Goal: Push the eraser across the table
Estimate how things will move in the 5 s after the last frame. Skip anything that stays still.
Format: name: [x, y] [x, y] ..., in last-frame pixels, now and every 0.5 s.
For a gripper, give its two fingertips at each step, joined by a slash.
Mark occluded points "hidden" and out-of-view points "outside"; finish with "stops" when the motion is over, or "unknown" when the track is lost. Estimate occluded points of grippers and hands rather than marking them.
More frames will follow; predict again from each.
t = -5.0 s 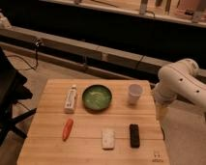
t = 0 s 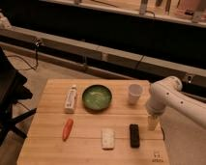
robot's right gripper: [150, 129]/[146, 108] [149, 131]/[145, 110] [148, 129]/[145, 114] [147, 125]/[146, 120] [147, 126]/[146, 123] [147, 127]/[146, 124] [147, 129]/[146, 125] [148, 131]/[147, 127] [144, 136]/[143, 133] [145, 136]/[144, 133] [142, 136]/[141, 133]

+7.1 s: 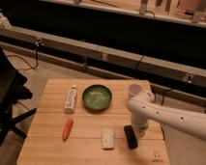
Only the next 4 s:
black eraser: [131, 137] [131, 137] [131, 137] [128, 139] [123, 142] [121, 143] [120, 143] [117, 143] [115, 143]
robot's right gripper: [138, 137]/[137, 134] [141, 136]/[140, 133] [140, 136]/[139, 133] [134, 138]/[133, 135] [129, 142]/[128, 139] [129, 143]/[127, 139] [125, 140]/[125, 139] [123, 139]/[122, 138] [120, 137]/[119, 136]

